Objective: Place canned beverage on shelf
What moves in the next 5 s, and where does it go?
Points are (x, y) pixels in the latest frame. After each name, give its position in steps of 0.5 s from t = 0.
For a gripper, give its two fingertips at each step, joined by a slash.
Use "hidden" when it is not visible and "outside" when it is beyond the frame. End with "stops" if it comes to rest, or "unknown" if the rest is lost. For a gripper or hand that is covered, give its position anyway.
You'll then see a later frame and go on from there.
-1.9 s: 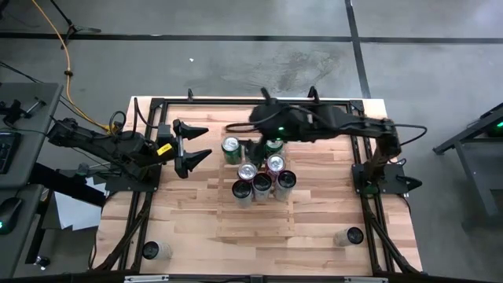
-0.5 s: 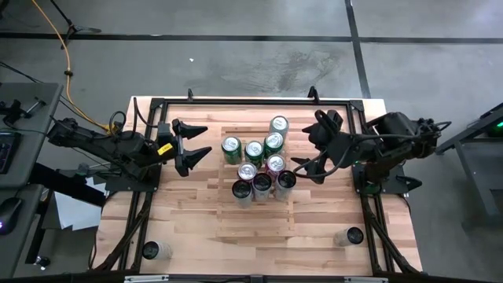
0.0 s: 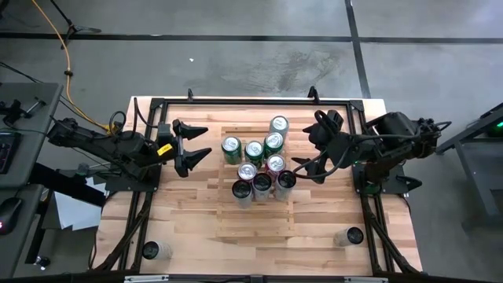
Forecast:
robot's left gripper: (208, 130)/(211, 149) (212, 141)/(212, 160) (207, 153)/(205, 174) (170, 218)/(170, 244) (149, 250)/(152, 277) (145, 239)/(147, 266) (150, 243)/(150, 269) (150, 235)/(151, 261) (152, 235)/(153, 260) (153, 238)/(154, 263) (154, 241)/(155, 259)

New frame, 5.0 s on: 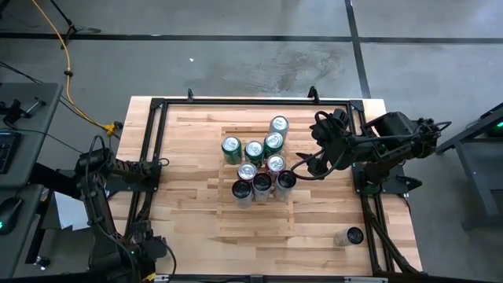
tall white can with black lid: hidden (161, 247) (189, 204) (209, 215) (219, 211) (221, 211) (224, 209) (245, 211) (266, 194) (233, 165) (214, 158)
robot's left gripper: (154, 241)/(155, 259) (153, 235)/(154, 251) (175, 194)/(176, 205) (198, 198)/(194, 215) (214, 198)/(209, 218) (218, 192)/(212, 212) (219, 188)/(213, 212) (206, 174)/(201, 200) (193, 153)/(196, 176) (206, 160)/(206, 181) (202, 142)/(201, 167)
robot's right gripper: (297, 153)/(309, 129) (295, 153)/(307, 129) (270, 161)/(278, 134) (240, 212)/(235, 182) (237, 225)/(232, 201) (231, 229)/(225, 205) (228, 220)/(226, 207) (250, 219)/(245, 205) (272, 205)/(269, 189) (239, 178)/(238, 161) (218, 168)/(219, 151)

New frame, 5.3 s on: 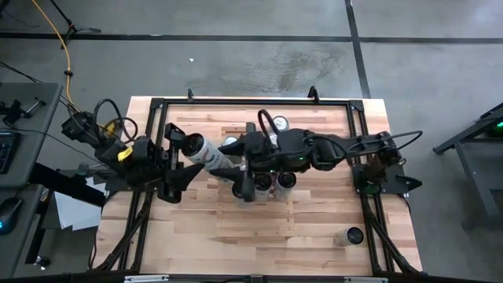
tall white can with black lid: (208, 156) (202, 159) (196, 161) (195, 174) (216, 217) (228, 212) (225, 209) stops
robot's left gripper: (204, 139)/(202, 164) (205, 133)/(206, 157) (203, 133)/(205, 151) (191, 157)/(190, 177) (226, 204)/(226, 221) (235, 199)/(238, 217) (231, 196)/(233, 213) (231, 194)/(235, 215) (232, 194)/(235, 215) (232, 195)/(235, 217) (232, 194)/(235, 220)
robot's right gripper: (212, 167)/(214, 151) (210, 164)/(213, 148) (211, 170)/(214, 146) (242, 153)/(246, 125) (255, 145)/(262, 117) stops

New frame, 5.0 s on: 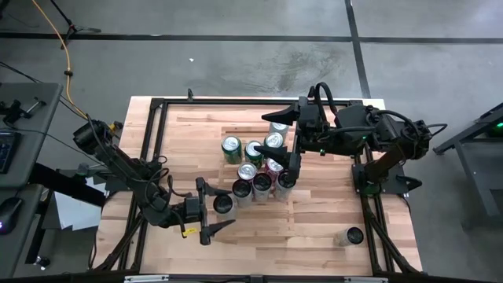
tall white can with black lid: (349, 237) (349, 237) (349, 237) (349, 237) (349, 237) (349, 237) (349, 237) (349, 237) (349, 237) (349, 237) (330, 253)
robot's left gripper: (232, 194)/(235, 220) (227, 187)/(230, 216) (204, 154)/(207, 184) (208, 158)/(208, 185) (201, 129)/(202, 155) (185, 123)/(182, 145) (191, 133)/(190, 149) (194, 134)/(194, 147) stops
robot's right gripper: (255, 147)/(262, 119) (255, 147)/(262, 119) (257, 147)/(263, 118) (278, 158)/(282, 129) (284, 153)/(292, 128) (285, 155)/(294, 135) (314, 205)/(325, 186) (353, 227)/(372, 215) (345, 236)/(365, 229) (343, 241)/(363, 235) (346, 242)/(359, 237)

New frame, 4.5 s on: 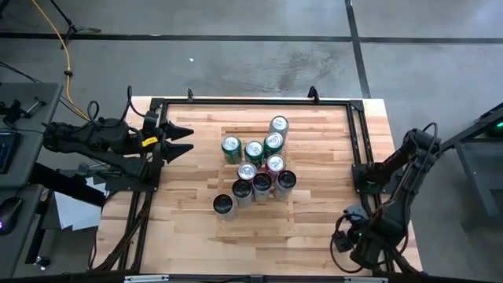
tall white can with black lid: (349, 237) (330, 253) (311, 270) (295, 248) (280, 215) (265, 185) (251, 164) (243, 159) (241, 157) (241, 159) (233, 146)
robot's left gripper: (194, 132)/(194, 146) (194, 132)/(194, 146) (195, 133)/(191, 145) (197, 131)/(183, 147) (208, 130)/(204, 156) (224, 137)/(222, 169) (231, 142)/(230, 175) (233, 142)/(235, 173) (232, 146)/(233, 175) (232, 152)/(232, 169) (227, 145)/(228, 163)
robot's right gripper: (343, 241)/(363, 235) (346, 242)/(359, 237) (331, 273)/(336, 265) (303, 253)/(298, 241) (298, 209)/(296, 191) (286, 197)/(285, 179) (270, 166)/(272, 149) (259, 167)/(261, 150) (258, 165)/(260, 148) (258, 165)/(260, 149) (260, 163)/(262, 139)

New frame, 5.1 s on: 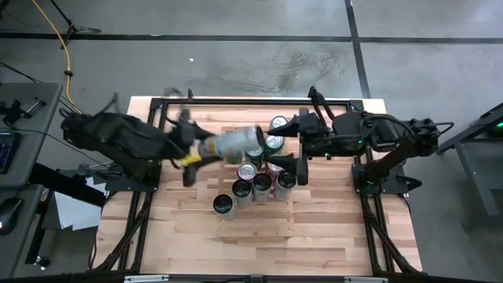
tall white can with black lid: (231, 143) (227, 123) (229, 119) (237, 128) (245, 133) (254, 132) (263, 131) (279, 193) (283, 229) (265, 220) (255, 214)
robot's left gripper: (222, 139)/(224, 156) (221, 125)/(222, 143) (235, 131)/(232, 145) (242, 135)/(239, 148) (244, 143)/(242, 157) (247, 144)/(246, 158) (241, 135)/(240, 158) (195, 112)/(191, 134) (193, 113)/(190, 134) (191, 109)/(190, 127) (191, 107)/(190, 126)
robot's right gripper: (263, 158)/(266, 135) (245, 146)/(247, 122) (244, 141)/(243, 116) (242, 131)/(242, 110) (239, 127)/(241, 106) (241, 125)/(242, 106) (249, 122)/(250, 106) (268, 193)/(266, 172) (277, 235)/(279, 219) (254, 217)/(257, 201) (243, 217)/(248, 200)

